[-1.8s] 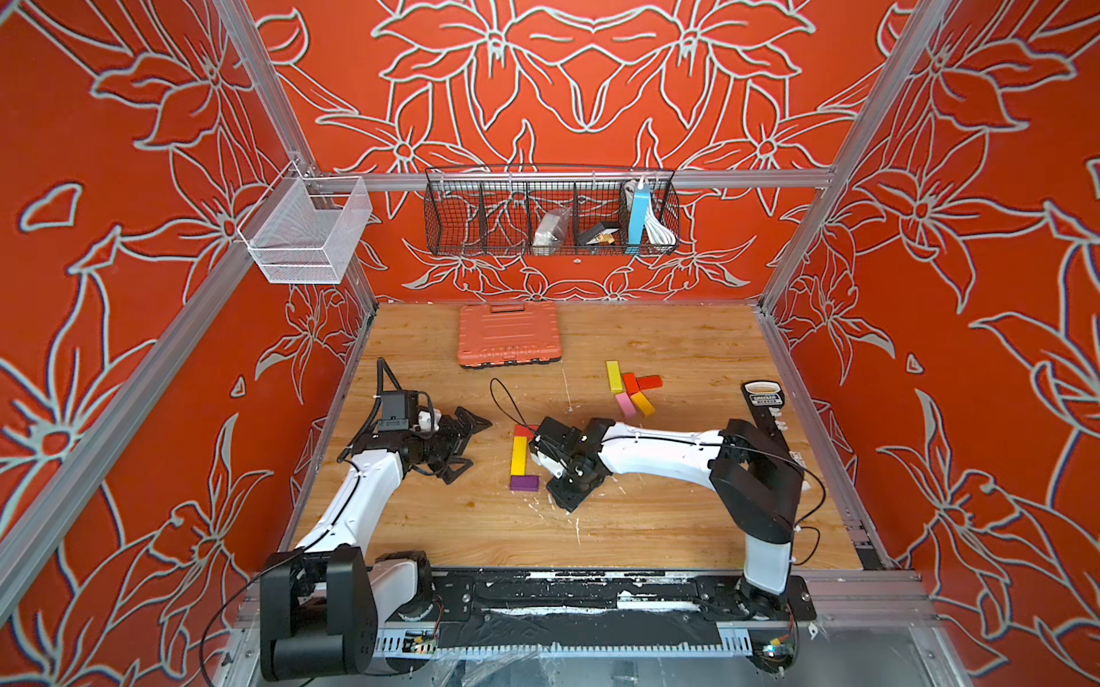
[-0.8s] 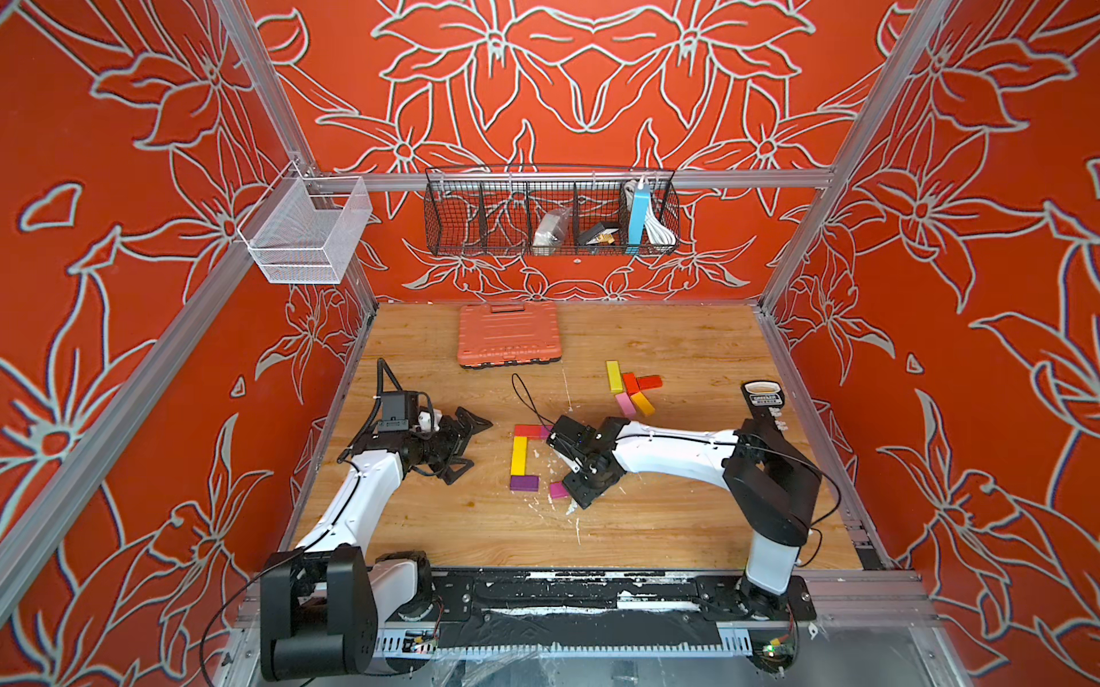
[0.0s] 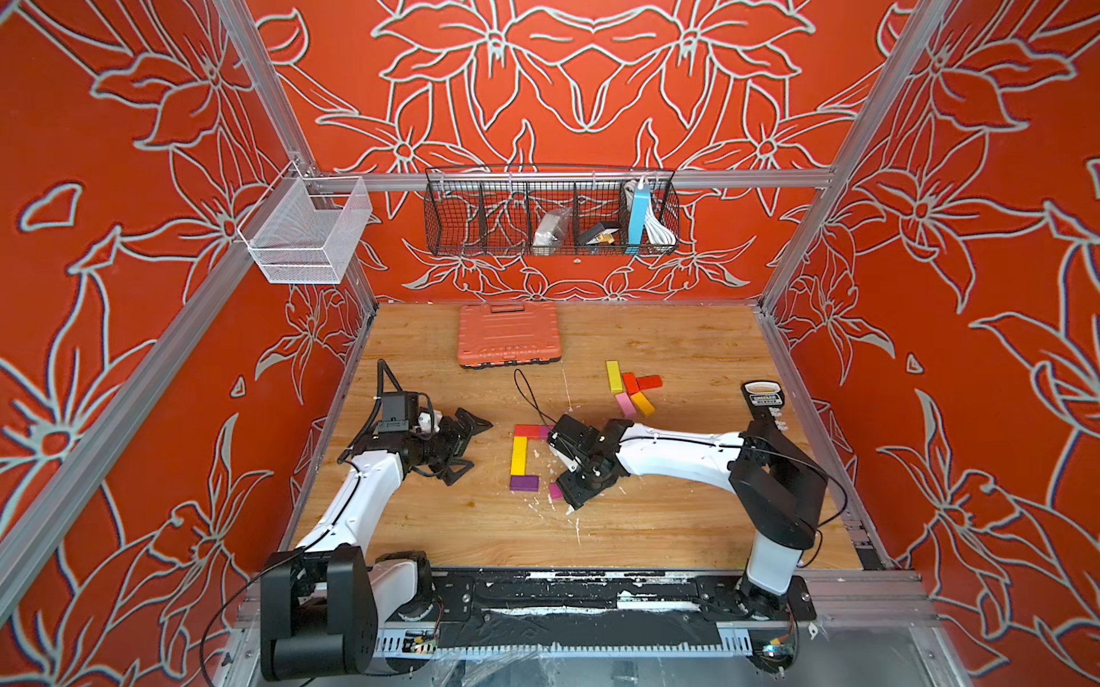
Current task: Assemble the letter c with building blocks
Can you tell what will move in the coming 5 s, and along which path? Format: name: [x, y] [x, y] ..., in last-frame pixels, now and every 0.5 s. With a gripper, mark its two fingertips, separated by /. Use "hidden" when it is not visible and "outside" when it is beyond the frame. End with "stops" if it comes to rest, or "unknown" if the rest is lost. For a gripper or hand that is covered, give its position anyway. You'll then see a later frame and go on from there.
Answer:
right gripper: [559, 484]/[576, 508] [555, 484]/[571, 508] [553, 482]/[568, 507] [551, 480]/[565, 506] [549, 479]/[562, 505] [544, 478]/[558, 504] [540, 477]/[555, 503] [540, 477]/[554, 503] [538, 479]/[552, 505] [537, 480]/[551, 506] [553, 463]/[565, 490]

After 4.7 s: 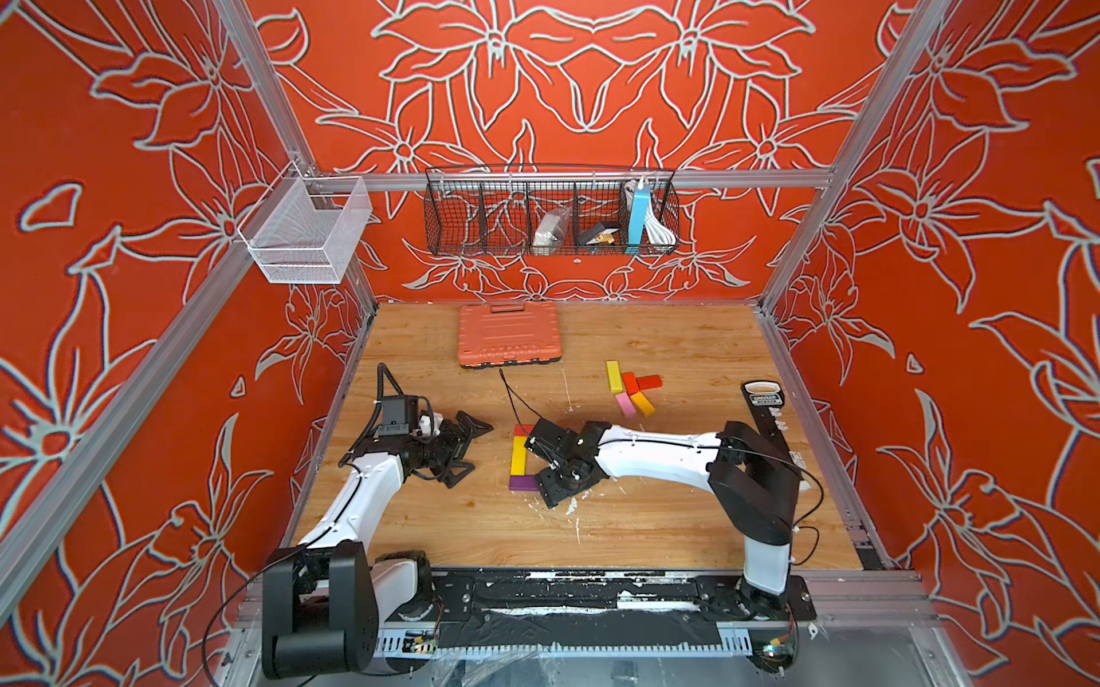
orange block: [643, 404] [643, 404] hidden [643, 404] [643, 404] [644, 405] [647, 409] [655, 440] hidden [636, 448] hidden
left gripper: [493, 428]/[474, 467] [498, 426]/[478, 464] [512, 419]/[490, 455] [554, 406]/[527, 436] [571, 400]/[542, 427] [573, 398]/[543, 426] stops
right gripper: [536, 481]/[550, 507] [570, 444]/[580, 471] [608, 400]/[612, 428] [642, 383]/[639, 408] [647, 380]/[645, 405] [642, 388]/[644, 411] [639, 399]/[652, 413] [645, 433]/[663, 444] [632, 435]/[635, 456] [618, 430]/[615, 456] [617, 428]/[622, 455]

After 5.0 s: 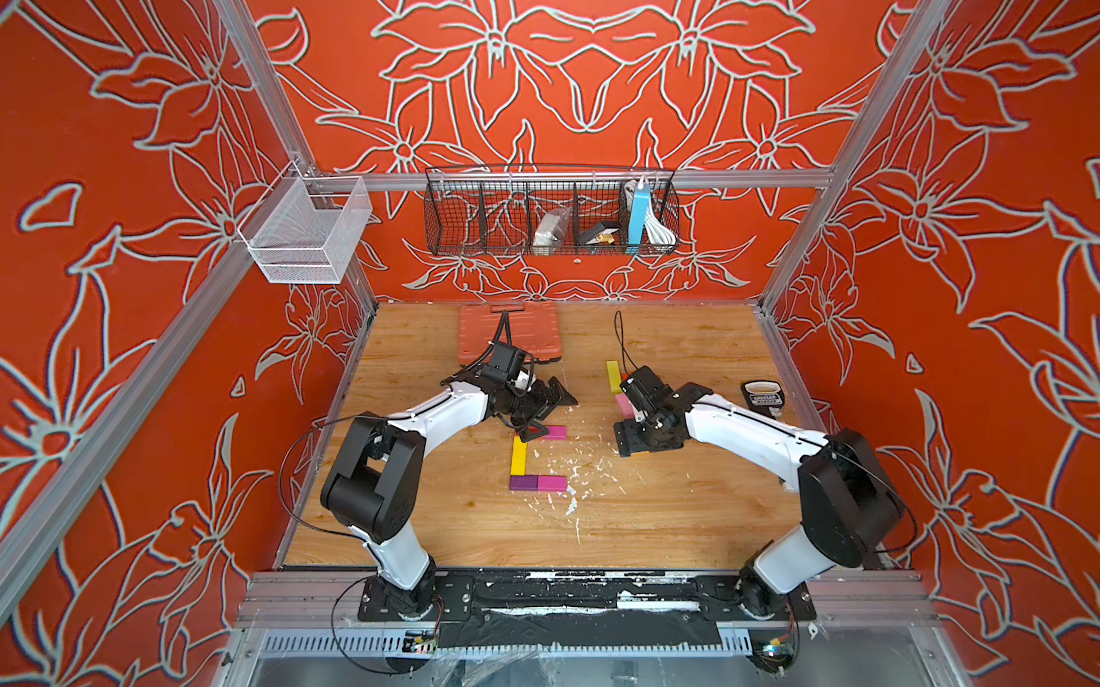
light pink block: [626, 405] [626, 405] [626, 405] [626, 405] [626, 405] [626, 405] hidden [627, 405] hidden [612, 452] [607, 460]
right gripper: [617, 428]/[622, 455] [619, 431]/[625, 458] [620, 429]/[624, 457] [624, 429]/[626, 457] [625, 431]/[627, 457] [623, 419]/[624, 444] [621, 396]/[625, 416] [618, 402]/[634, 407] [617, 416]/[636, 416] [602, 446]/[620, 455] [593, 451]/[614, 463]

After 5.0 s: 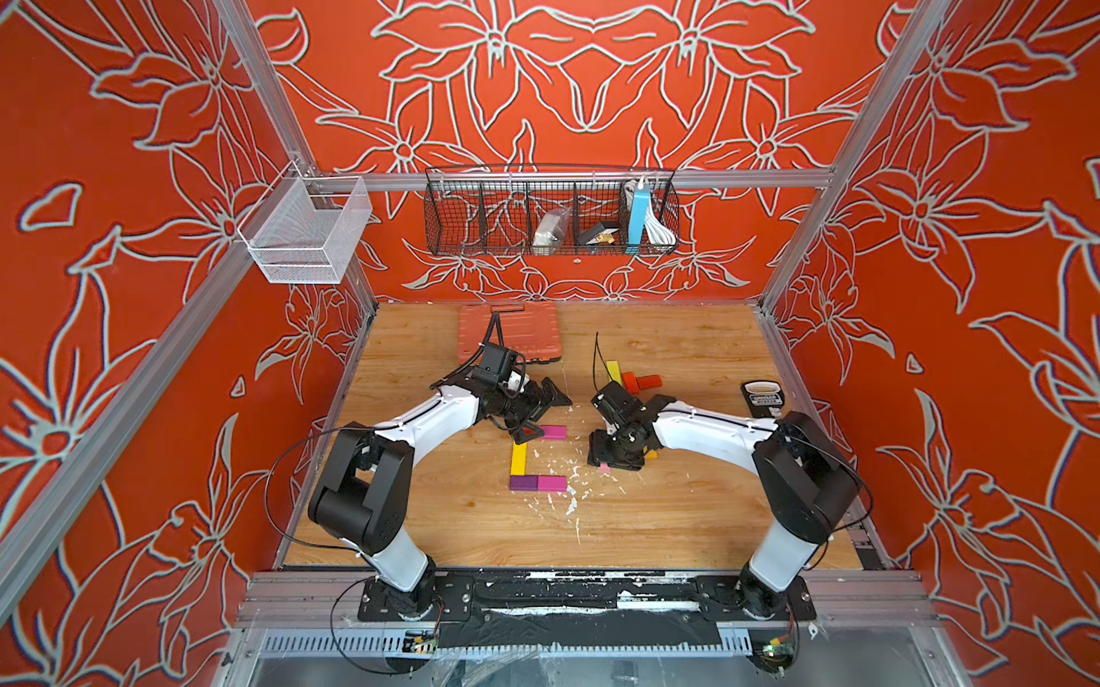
left gripper: [571, 402]/[543, 431] [571, 402]/[543, 431] [556, 391]/[530, 424] [550, 386]/[524, 421] [550, 388]/[526, 423] [550, 392]/[528, 426] [556, 395]/[533, 428] [570, 402]/[545, 434] [595, 415]/[567, 445] [619, 428]/[589, 456] [626, 429]/[595, 457]
right gripper: [593, 452]/[614, 464] [579, 435]/[574, 460] [574, 432]/[581, 459] [568, 437]/[580, 464] [571, 438]/[582, 465] [579, 438]/[588, 465] [581, 437]/[587, 463] [594, 434]/[596, 459] [623, 428]/[619, 453] [652, 422]/[643, 446] [657, 420]/[646, 444]

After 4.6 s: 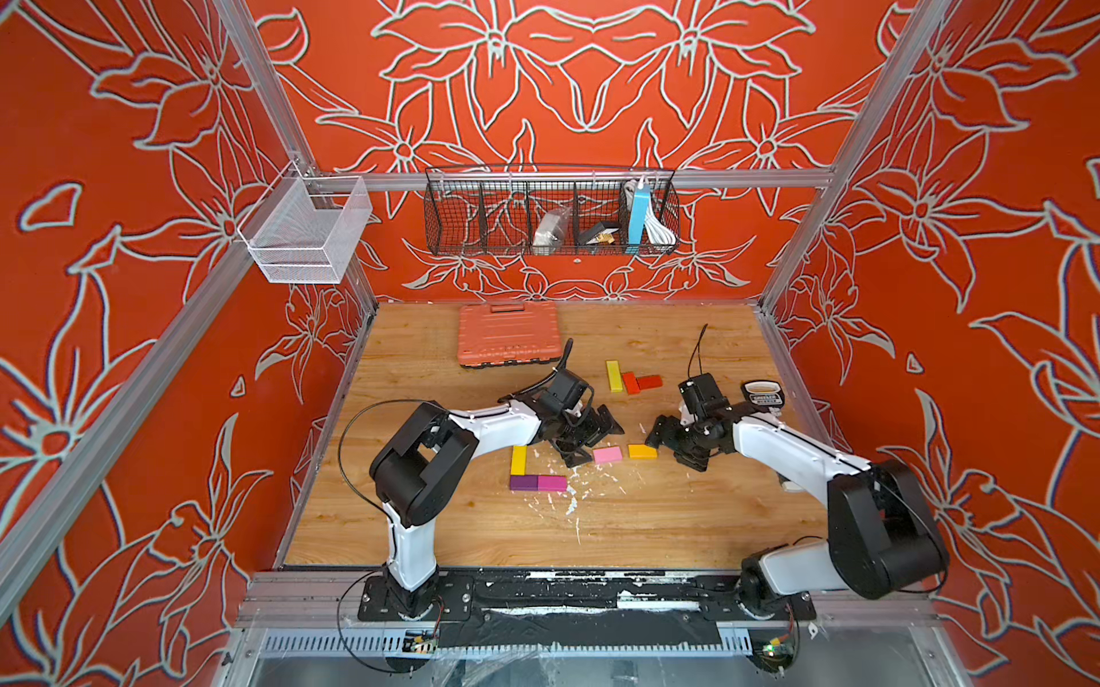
left gripper: [624, 431]/[593, 459] [626, 429]/[596, 456] [628, 427]/[599, 454] [631, 424]/[602, 452] [632, 424]/[602, 452] [614, 405]/[581, 431] [585, 377]/[551, 400] [564, 382]/[531, 407] [560, 385]/[530, 410] stops
right gripper: [658, 421]/[648, 445] [657, 420]/[645, 444] [655, 420]/[642, 444] [653, 419]/[639, 443] [651, 419]/[638, 443] [648, 397]/[635, 421] [642, 364]/[631, 388] [611, 376]/[627, 384] [602, 380]/[626, 382] stops

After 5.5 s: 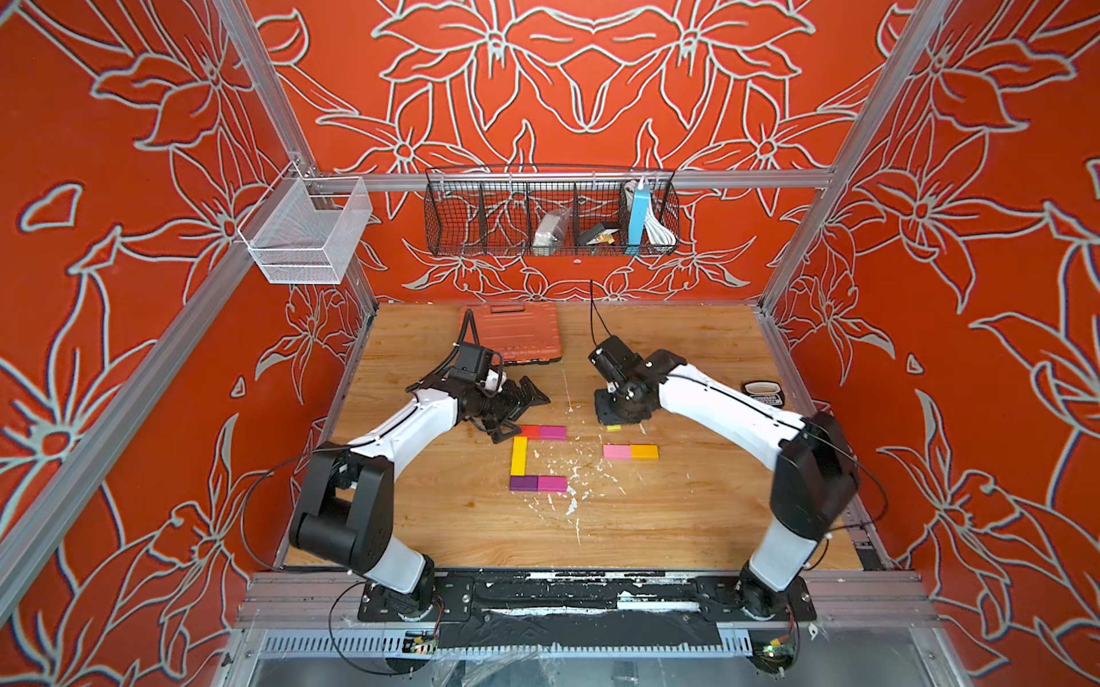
long yellow block: [612, 414] hidden hidden hidden [615, 493] [615, 492] [615, 491] [615, 488] stops
left gripper: [550, 400]/[521, 431] [547, 421]/[516, 454] [547, 426]/[516, 457] [551, 430]/[520, 461] stops
right gripper: [602, 419]/[624, 419] [602, 505]/[625, 504] [599, 513]/[624, 511] [601, 504]/[626, 504] [602, 502]/[627, 502] [602, 501]/[627, 501] [602, 500]/[627, 500] [602, 497]/[627, 497] stops

